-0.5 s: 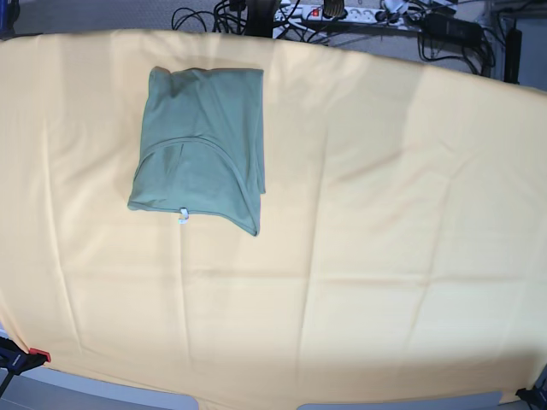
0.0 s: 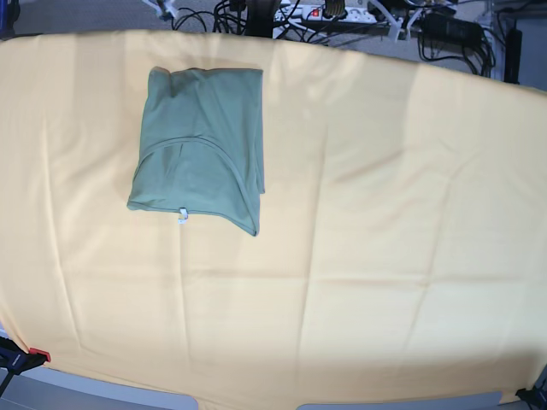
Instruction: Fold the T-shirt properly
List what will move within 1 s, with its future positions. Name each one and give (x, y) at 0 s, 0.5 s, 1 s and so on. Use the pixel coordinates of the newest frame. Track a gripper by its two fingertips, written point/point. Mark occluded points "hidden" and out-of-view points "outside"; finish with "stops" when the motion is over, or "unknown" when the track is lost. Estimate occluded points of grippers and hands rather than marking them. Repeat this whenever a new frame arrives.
robot's left gripper: (372, 6)/(372, 5) (346, 17)/(345, 17) (346, 24)/(346, 24)
robot's right gripper: outside (198, 7)/(197, 7) (190, 3)/(189, 3)

